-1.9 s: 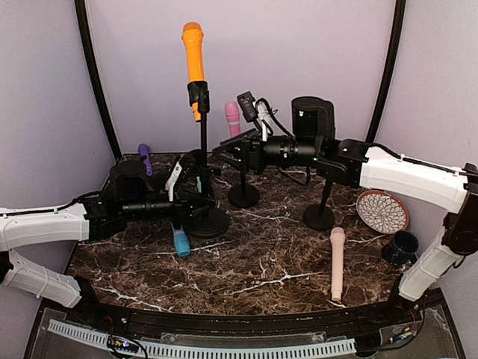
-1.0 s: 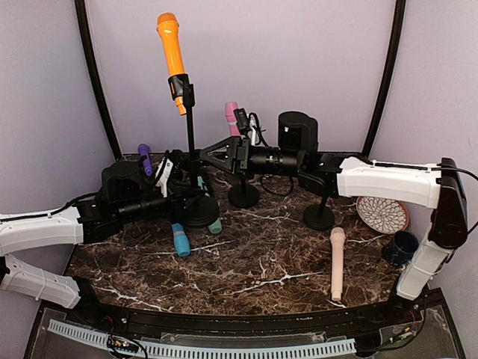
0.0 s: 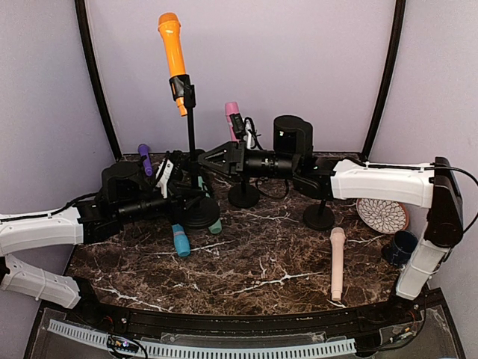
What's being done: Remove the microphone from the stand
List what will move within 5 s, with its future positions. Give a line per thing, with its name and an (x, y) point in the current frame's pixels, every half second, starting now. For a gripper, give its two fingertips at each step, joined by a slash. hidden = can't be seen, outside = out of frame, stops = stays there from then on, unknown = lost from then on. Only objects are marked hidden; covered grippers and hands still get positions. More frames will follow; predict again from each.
orange microphone: (175, 61) (177, 62) (183, 64) (191, 68) (186, 66) (184, 65) (183, 65) (186, 65) (192, 68) (197, 71) (202, 73)
black telescopic microphone stand: (194, 168) (195, 168) (198, 172) (202, 176) (200, 172) (199, 171) (198, 171) (199, 172) (202, 176) (205, 178) (207, 180)
robot's left gripper: (202, 190)/(205, 193) (202, 190)/(205, 194) (207, 197)/(210, 200) (211, 200)/(213, 204) (207, 195)/(209, 198) (205, 193)/(208, 197) (205, 194)/(208, 197) (206, 195)/(208, 198) (210, 199)/(212, 203) (209, 197)/(212, 201) (212, 203)/(215, 207)
robot's right gripper: (199, 160)/(203, 165) (200, 160)/(204, 162) (202, 169)/(207, 166) (201, 178)/(212, 164) (216, 148)/(226, 152) (209, 158)/(215, 166) (206, 164)/(209, 168) (209, 164)/(211, 165) (209, 171)/(212, 169) (217, 160)/(233, 149) (214, 117)/(230, 112)

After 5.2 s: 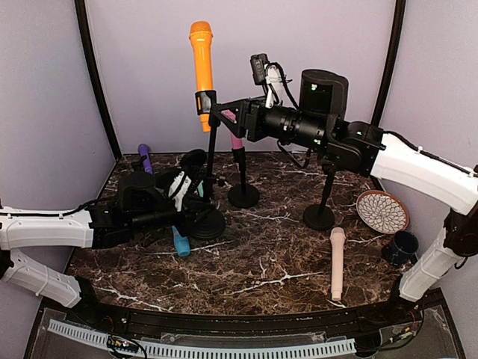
orange microphone: (203, 74) (207, 81) (209, 95) (207, 123) (220, 136) (228, 141) (237, 147) (251, 157) (255, 162) (269, 171) (270, 175)
black telescopic microphone stand: (208, 180) (209, 185) (212, 193) (220, 209) (230, 216) (234, 220) (234, 224) (235, 232) (240, 236) (255, 238) (256, 238)
robot's left gripper: (211, 203)/(214, 206) (211, 207)/(214, 211) (212, 212)/(216, 216) (224, 211)/(227, 214) (235, 217)/(238, 220) (238, 210)/(241, 213) (239, 233)/(241, 236) (237, 237)/(240, 241) (240, 242)/(242, 246) (257, 241)/(259, 245) (257, 230)/(265, 241)
robot's right gripper: (215, 110)/(230, 107) (215, 115)/(225, 113) (216, 129)/(221, 128) (219, 163)/(223, 160) (231, 173)/(235, 170) (240, 161)/(259, 155) (239, 119)/(255, 117) (235, 126)/(245, 124) (240, 131)/(248, 126) (253, 142)/(262, 136) (253, 152)/(263, 145)

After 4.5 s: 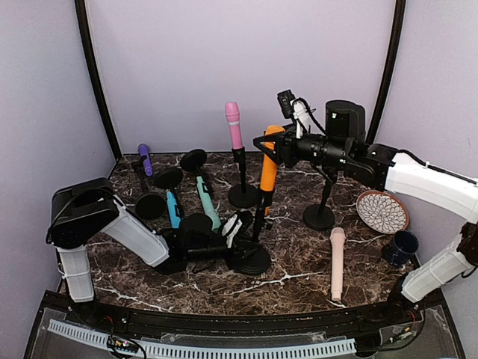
orange microphone: (270, 172) (270, 175) (270, 178) (271, 178) (271, 177) (272, 177) (275, 177) (278, 178) stops
robot's left gripper: (258, 241)/(261, 245) (257, 228)/(265, 240) (243, 212)/(257, 229) (242, 193)/(259, 209) (250, 204)/(265, 220) (258, 208)/(263, 213) stops
robot's right gripper: (253, 142)/(263, 136) (253, 152)/(263, 145) (255, 151)/(267, 144) (258, 148)/(272, 144) (257, 147)/(270, 143) (258, 146)/(272, 142) (261, 147)/(272, 143) (267, 150)/(275, 145) stops

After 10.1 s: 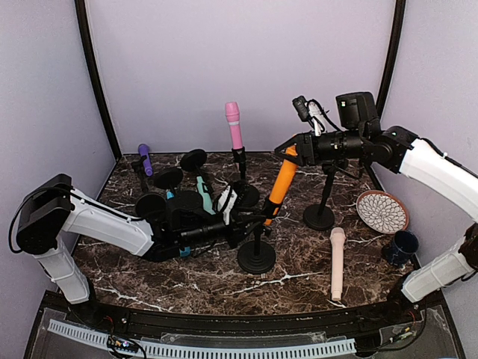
orange microphone: (284, 178) (285, 177) (288, 175) (302, 149) (314, 135) (322, 210) (322, 257) (325, 261) stops
black telescopic microphone stand: (258, 242) (258, 242) (258, 242) (258, 242) (258, 242) (260, 242) (260, 242) (260, 242) (261, 240) (276, 226) (286, 211)
robot's left gripper: (259, 215)/(263, 220) (259, 215)/(263, 220) (259, 214)/(263, 219) (259, 215)/(263, 220) (259, 215)/(263, 220) (259, 212)/(267, 221) (244, 226)/(256, 242) (245, 238)/(256, 253) (256, 242)/(261, 248) (269, 232)/(272, 235) (282, 216)/(285, 218)
robot's right gripper: (277, 149)/(286, 147) (278, 149)/(287, 147) (282, 146)/(290, 144) (289, 137)/(298, 135) (314, 104)/(324, 104) (316, 173)/(326, 173) (310, 227)/(320, 228) (310, 229)/(322, 230) (313, 229)/(325, 230) (314, 226)/(329, 228) (314, 220)/(330, 223)

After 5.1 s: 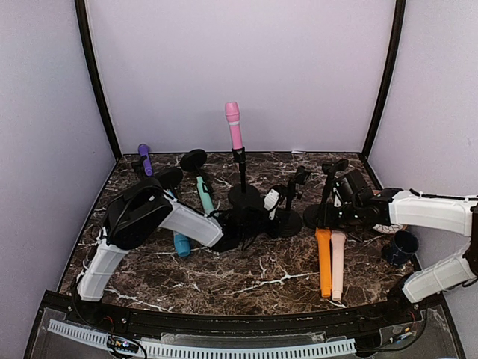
pink microphone: (235, 133) (235, 133) (235, 133) (235, 133) (235, 133) (235, 133) (235, 133) (235, 133) (236, 137) (233, 149) (232, 161)
black microphone stand: (243, 182) (243, 182) (243, 182) (243, 182) (243, 182) (243, 182) (243, 182) (243, 182) (244, 187) (247, 203) (248, 213)
robot's left gripper: (284, 212)/(287, 214) (285, 209)/(289, 212) (269, 204)/(281, 214) (227, 176)/(243, 185) (171, 165)/(187, 167) (135, 159)/(154, 161) (132, 162)/(151, 163) (132, 162)/(151, 164) (133, 165)/(152, 166) (151, 168)/(165, 172) (194, 158)/(203, 165)
robot's right gripper: (315, 219)/(330, 222) (314, 215)/(331, 218) (318, 197)/(336, 201) (327, 152)/(346, 154) (277, 131)/(300, 131) (235, 149)/(258, 145) (234, 164)/(252, 160) (236, 166)/(245, 163) (239, 168)/(244, 166) (245, 181)/(250, 177) (246, 195)/(249, 191)

